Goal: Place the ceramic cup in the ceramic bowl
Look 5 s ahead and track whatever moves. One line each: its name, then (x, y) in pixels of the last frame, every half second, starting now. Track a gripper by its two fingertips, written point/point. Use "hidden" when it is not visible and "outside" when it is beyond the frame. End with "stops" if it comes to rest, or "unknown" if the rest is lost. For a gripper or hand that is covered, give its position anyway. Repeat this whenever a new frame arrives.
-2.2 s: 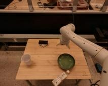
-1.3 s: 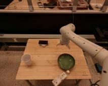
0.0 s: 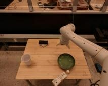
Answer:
robot's right gripper: (68, 48)/(57, 46) (66, 49)/(55, 46) (57, 52)/(48, 47) (52, 54)/(43, 50) (52, 53)/(44, 49) (47, 50)/(40, 44) (46, 50)/(38, 44) (38, 54)/(28, 49) (36, 53)/(26, 49) (36, 53)/(26, 50) (36, 54)/(26, 53)

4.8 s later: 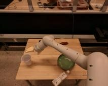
robot's right gripper: (37, 53)/(26, 52) (36, 55)/(25, 55) (36, 58)/(24, 58) (35, 59)/(22, 60) (35, 59)/(22, 60) (35, 59)/(22, 60) (36, 56)/(25, 56) (39, 50)/(30, 51) (40, 50)/(31, 51) (38, 50)/(28, 51) (36, 51)/(27, 53)

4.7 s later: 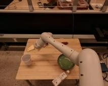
translucent white cup: (27, 60) (27, 60) (27, 60) (28, 58) (28, 54) (38, 52) (52, 52) (63, 55) (67, 58) (68, 60) (70, 60)
robot's right gripper: (37, 50)/(28, 51) (36, 52)/(26, 54) (34, 54)/(29, 55) (32, 54)/(31, 54) (33, 51)/(33, 51) (43, 49)/(43, 49) (58, 51)/(57, 51) (68, 55)/(68, 54) (74, 58)/(68, 57) (77, 60)/(66, 57) (77, 60)/(66, 56)

